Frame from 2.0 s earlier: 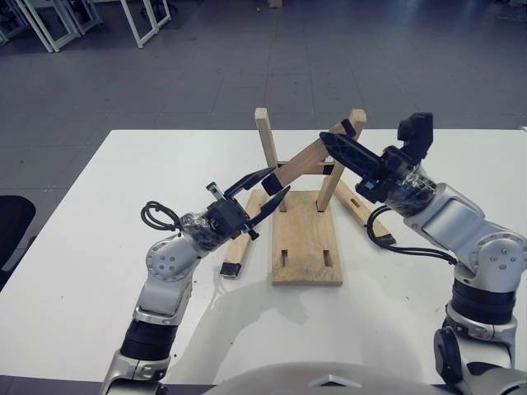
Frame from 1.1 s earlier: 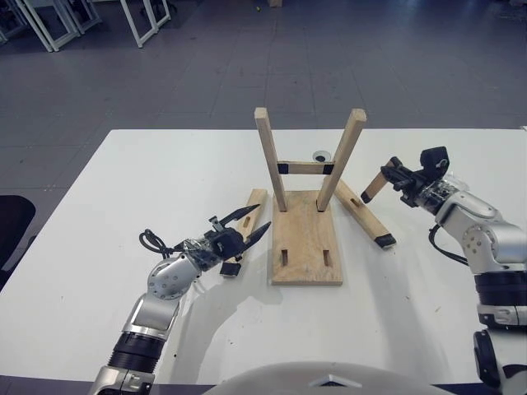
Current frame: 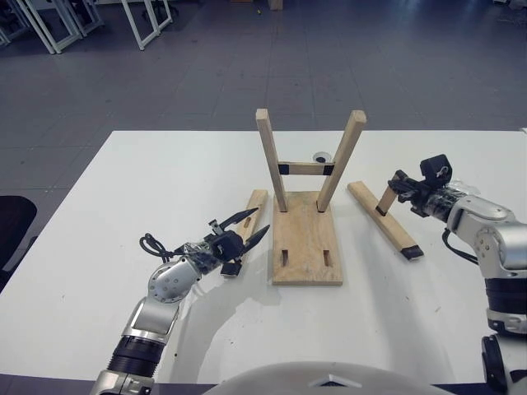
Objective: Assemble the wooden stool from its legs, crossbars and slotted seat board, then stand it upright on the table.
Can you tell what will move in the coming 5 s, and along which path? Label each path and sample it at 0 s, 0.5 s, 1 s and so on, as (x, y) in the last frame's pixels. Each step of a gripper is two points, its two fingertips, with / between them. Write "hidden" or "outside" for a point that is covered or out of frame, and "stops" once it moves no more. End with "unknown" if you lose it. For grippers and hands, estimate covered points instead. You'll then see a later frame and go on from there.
short wooden crossbar with black ends: (390, 194) (390, 195) (394, 193) (396, 194) (394, 195) (398, 185) (410, 155) (472, 12) (377, 17) (350, 60) (322, 71)
slotted wooden leg with black tip: (385, 220) (388, 220) (388, 220) (389, 220) (389, 220) (391, 210) (398, 182) (430, 33) (317, 64) (267, 101) (251, 116)
left gripper: (259, 207)/(269, 225) (258, 207)/(269, 225) (256, 207)/(268, 223) (255, 207)/(267, 224) (254, 209)/(266, 225) (248, 201)/(262, 216) (233, 178)/(250, 191) (212, 106)/(229, 107) (271, 113)/(285, 111) (296, 137)/(312, 133) (284, 136)/(296, 137)
right gripper: (388, 183)/(399, 171) (413, 131)/(429, 125) (393, 137)/(407, 134) (414, 99)/(430, 98) (417, 170)/(435, 166) (388, 223)/(412, 215) (396, 199)/(419, 195) (423, 74)/(451, 78) (342, 121)/(360, 114) (319, 169)/(331, 158) (319, 204)/(327, 190)

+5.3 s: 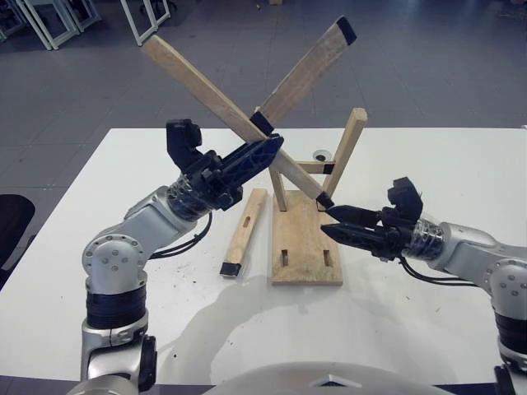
wooden seat board with two fitted legs: (307, 218) (307, 218) (307, 218) (312, 213) (320, 206) (328, 198) (332, 193) (332, 193) (333, 197) (333, 204) (330, 206)
short wooden crossbar with black ends: (303, 77) (307, 145) (310, 213) (320, 229) (332, 222) (345, 213) (353, 207) (353, 207) (353, 214) (353, 224) (344, 223)
slotted wooden leg with black tip: (241, 124) (251, 168) (261, 213) (272, 227) (286, 219) (301, 210) (310, 205) (310, 205) (309, 211) (306, 219) (298, 216)
slotted wooden leg with black tip: (245, 232) (245, 232) (245, 232) (245, 232) (245, 232) (245, 232) (245, 232) (245, 232) (245, 232) (245, 232) (233, 208)
left gripper: (275, 134)/(283, 138) (274, 175)/(284, 187) (274, 216)/(284, 236) (283, 225)/(293, 248) (297, 219)/(304, 241) (311, 211)/(317, 231) (319, 206)/(325, 225) (319, 206)/(325, 226) (308, 219)/(312, 243) (265, 227)/(275, 251) (216, 199)/(239, 213)
right gripper: (320, 227)/(325, 211) (327, 258)/(332, 238) (334, 288)/(339, 266) (338, 286)/(346, 264) (367, 150)/(389, 131) (286, 117)/(306, 91) (218, 145)/(233, 113) (245, 128)/(263, 101) (315, 54)/(340, 38) (365, 122)/(388, 109) (376, 189)/(397, 178)

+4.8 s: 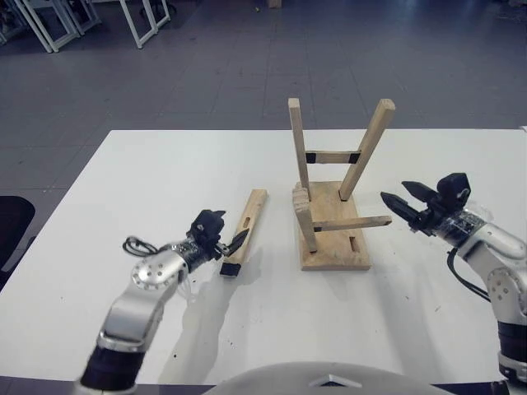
wooden seat board with two fitted legs: (333, 205) (326, 207) (320, 208) (318, 209) (318, 209) (318, 209) (318, 209) (319, 209) (321, 210) (322, 210) (327, 207)
short wooden crossbar with black ends: (352, 223) (333, 223) (315, 224) (308, 224) (308, 224) (308, 224) (308, 224) (309, 224) (310, 223) (311, 223) (313, 217)
slotted wooden leg with black tip: (306, 218) (288, 214) (270, 209) (263, 207) (263, 207) (263, 207) (263, 207) (263, 207) (265, 206) (267, 205) (271, 198)
slotted wooden leg with black tip: (245, 232) (216, 172) (188, 113) (258, 88) (351, 98) (372, 116) (392, 120) (409, 137) (391, 171) (373, 206) (360, 224)
left gripper: (226, 211)/(249, 229) (201, 181)/(225, 190) (176, 151)/(201, 152) (213, 147)/(235, 156) (263, 166)/(280, 188) (274, 177)/(284, 205) (245, 140)/(252, 161) (192, 93)/(205, 104) (198, 95)/(215, 109) (203, 97)/(225, 114) (245, 109)/(265, 134)
right gripper: (380, 193)/(401, 183) (370, 181)/(391, 171) (359, 169)/(382, 159) (340, 144)/(349, 142) (316, 142)/(310, 138) (305, 168)/(298, 149) (330, 160)/(330, 145) (358, 166)/(369, 152) (348, 197)/(360, 181) (339, 228)/(351, 211) (332, 243)/(346, 225)

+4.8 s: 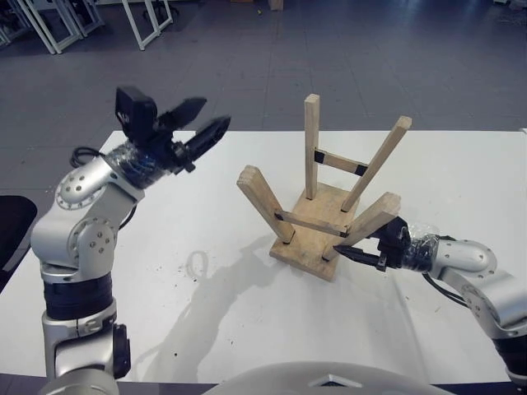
wooden seat board with two fitted legs: (324, 211) (333, 202) (331, 199) (328, 196) (322, 193) (332, 187) (337, 188) (337, 188) (326, 182) (313, 174) (312, 177)
short wooden crossbar with black ends: (312, 223) (315, 209) (315, 204) (312, 202) (307, 198) (315, 189) (315, 191) (315, 191) (317, 188) stops
slotted wooden leg with black tip: (268, 204) (277, 189) (276, 183) (273, 181) (268, 177) (281, 168) (282, 165) (282, 165) (281, 169) (279, 174) (278, 176)
slotted wooden leg with black tip: (361, 227) (358, 219) (356, 213) (352, 208) (345, 201) (351, 197) (352, 202) (352, 202) (358, 191) (366, 177) (362, 179)
left gripper: (207, 99)/(231, 117) (301, 125)/(318, 159) (315, 170)/(325, 198) (322, 167)/(327, 197) (322, 166)/(326, 196) (315, 97)/(337, 129) (287, 49)/(320, 81) (243, 156)/(265, 171) (247, 192)/(266, 205) (263, 210)/(280, 225) (263, 216)/(278, 231)
right gripper: (333, 247)/(346, 228) (330, 236)/(348, 221) (329, 231)/(346, 216) (327, 227)/(342, 209) (324, 222)/(336, 204) (327, 215)/(343, 200) (330, 236)/(344, 218) (351, 217)/(369, 200) (367, 153)/(390, 141) (381, 78)/(409, 72) (347, 124)/(371, 109)

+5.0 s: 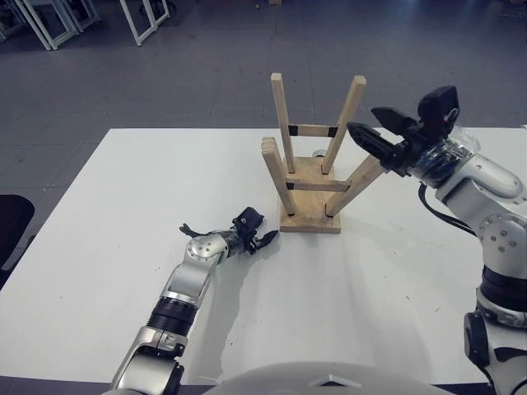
wooden seat board with two fitted legs: (312, 177) (310, 178) (315, 175) (322, 177) (324, 184) (323, 186) (321, 188) (322, 191) (325, 195) (326, 201) (324, 213)
short wooden crossbar with black ends: (319, 185) (312, 185) (314, 184) (296, 178) (267, 173) (266, 167) (266, 161) (267, 159) (271, 164) (271, 170) (261, 181)
slotted wooden leg with black tip: (278, 176) (273, 174) (276, 169) (267, 159) (253, 149) (262, 142) (271, 134) (277, 132) (278, 137) (277, 145) (264, 160)
slotted wooden leg with black tip: (362, 179) (355, 181) (356, 183) (327, 188) (277, 195) (266, 186) (255, 177) (250, 174) (254, 181) (256, 188) (246, 193)
left gripper: (263, 216)/(278, 231) (261, 217)/(277, 231) (258, 218)/(274, 232) (244, 210)/(260, 226) (229, 197)/(245, 216) (235, 193)/(246, 213) (240, 189)/(248, 209) (248, 189)/(254, 209) (259, 194)/(265, 215) (267, 201)/(273, 222) (261, 221)/(267, 235)
right gripper: (347, 124)/(371, 109) outside (350, 86)/(377, 72) (355, 101)/(379, 82) (303, 202)/(316, 170) (316, 210)/(329, 182) (330, 217)/(342, 194) (338, 224)/(349, 204) (338, 230)/(347, 210) (339, 237)/(345, 218) (339, 247)/(346, 232)

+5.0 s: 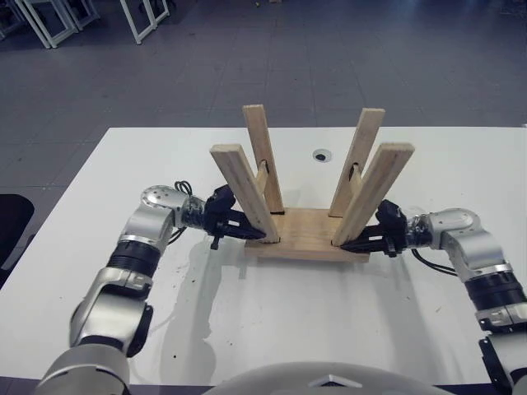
wooden seat board with two fitted legs: (324, 213) (324, 231) (325, 235) (325, 235) (325, 235) (325, 231) (325, 214) (325, 185) (324, 155) (324, 137) (319, 135)
short wooden crossbar with black ends: (261, 181) (259, 220) (259, 224) (259, 224) (259, 224) (260, 219) (265, 200) (264, 189) (263, 178) (263, 171) (259, 167)
slotted wooden leg with black tip: (264, 160) (256, 221) (255, 233) (255, 233) (255, 233) (257, 227) (265, 211) (262, 191) (259, 171) (258, 159) (256, 155)
slotted wooden leg with black tip: (246, 193) (252, 186) (250, 195) (250, 195) (250, 195) (254, 191) (259, 162) (263, 174) (266, 187) (268, 194) (263, 190)
left gripper: (261, 221)/(267, 235) (257, 225)/(265, 220) (252, 216)/(259, 198) (231, 224)/(235, 215) (236, 249)/(241, 282) (258, 249)/(264, 275) (251, 231)/(256, 244) (254, 190)/(255, 207) (256, 150)/(254, 170) (258, 124)/(254, 147) (252, 121)/(248, 148)
right gripper: (339, 247)/(346, 232) (348, 201)/(352, 209) (357, 197)/(361, 207) (381, 204)/(385, 209) (385, 253)/(390, 230) (357, 258)/(368, 230) (369, 232)/(375, 219) (370, 188)/(373, 192) (371, 143)/(371, 164) (374, 114)/(371, 147) (388, 116)/(386, 148)

